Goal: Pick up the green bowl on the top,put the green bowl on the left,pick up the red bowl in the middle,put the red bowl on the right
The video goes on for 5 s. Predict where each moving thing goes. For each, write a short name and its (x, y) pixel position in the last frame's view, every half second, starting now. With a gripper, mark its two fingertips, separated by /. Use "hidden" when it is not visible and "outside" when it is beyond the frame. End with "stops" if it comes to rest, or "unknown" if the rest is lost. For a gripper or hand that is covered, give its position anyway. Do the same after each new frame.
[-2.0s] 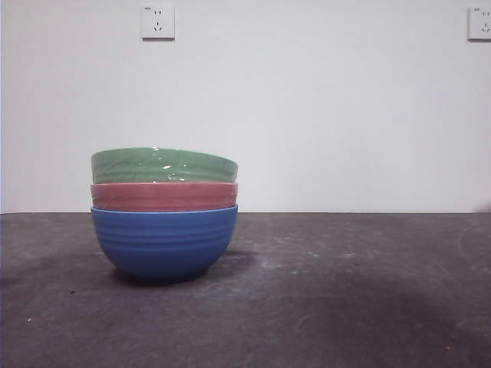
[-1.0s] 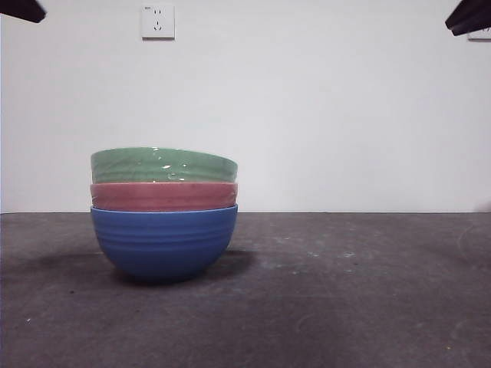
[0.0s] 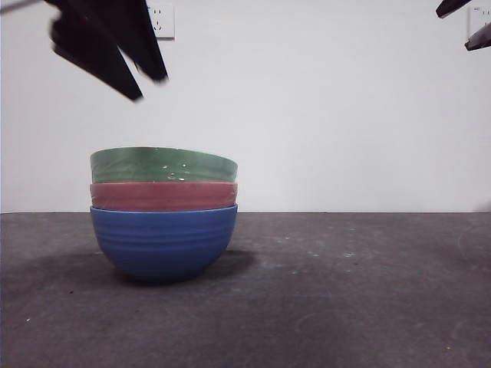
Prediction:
green bowl: (164, 189) (163, 189) (142, 162) (177, 45) (308, 81) (263, 274) (268, 275) stops
red bowl: (164, 218) (164, 218) (144, 211) (156, 216) stops
blue bowl: (164, 241) (164, 241) (149, 232) (156, 236) stops
left gripper: (138, 98)/(162, 79) (151, 159)/(165, 160) (157, 134)/(163, 137) (190, 9)/(196, 10) (326, 28)/(333, 29) (285, 249)/(294, 256) (271, 216)/(306, 230) outside outside outside outside
right gripper: (438, 15)/(467, 48) (439, 16)/(467, 48) (439, 17)/(468, 49) (442, 21)/(471, 51) (444, 24)/(474, 53) (444, 24)/(474, 53) (443, 22)/(472, 52) (394, 9)/(418, 26) (270, 0)/(295, 15) (110, 118)/(141, 125) (118, 203)/(139, 199)

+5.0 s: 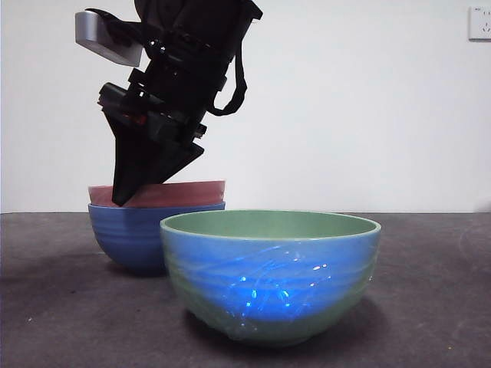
red bowl: (156, 216) (161, 213) (179, 116) (275, 163) (328, 206) (323, 228) stops
right gripper: (118, 203)/(140, 199) (122, 199)/(128, 195) (139, 90)/(146, 86) (230, 140)/(236, 136) (275, 187)/(287, 184) (262, 212)/(284, 209) outside outside outside outside outside

